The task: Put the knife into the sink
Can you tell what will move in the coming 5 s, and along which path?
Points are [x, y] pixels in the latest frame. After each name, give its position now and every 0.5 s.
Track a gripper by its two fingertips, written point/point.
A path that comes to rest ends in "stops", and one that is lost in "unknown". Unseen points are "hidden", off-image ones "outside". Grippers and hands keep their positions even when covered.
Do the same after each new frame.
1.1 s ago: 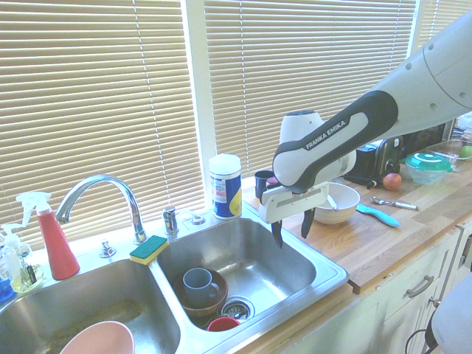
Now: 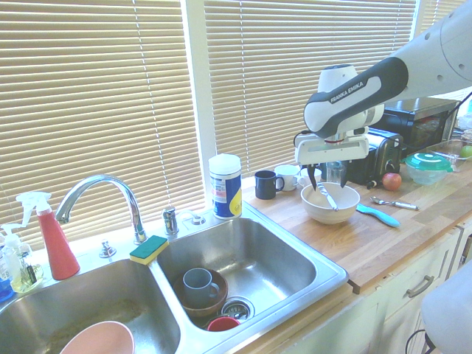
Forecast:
silver butter knife: [327, 197] [327, 197] [327, 197] [328, 197] [330, 197] [332, 188] [307, 194] [260, 219] [246, 251] [235, 284] [235, 293]
robot gripper: [315, 190]/[342, 187] [322, 202]/[348, 200] [322, 206]/[347, 206] [327, 206]/[345, 206] [331, 206]/[341, 205] [331, 197]/[338, 196] [305, 204]/[313, 202] [259, 228]/[266, 226] [245, 260]/[252, 257] [233, 291]/[240, 288] [233, 301]/[239, 298]

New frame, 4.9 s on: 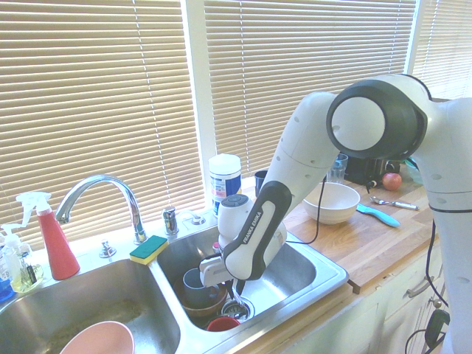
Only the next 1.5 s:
silver butter knife: [235, 293] [235, 298] [237, 302] [240, 300]

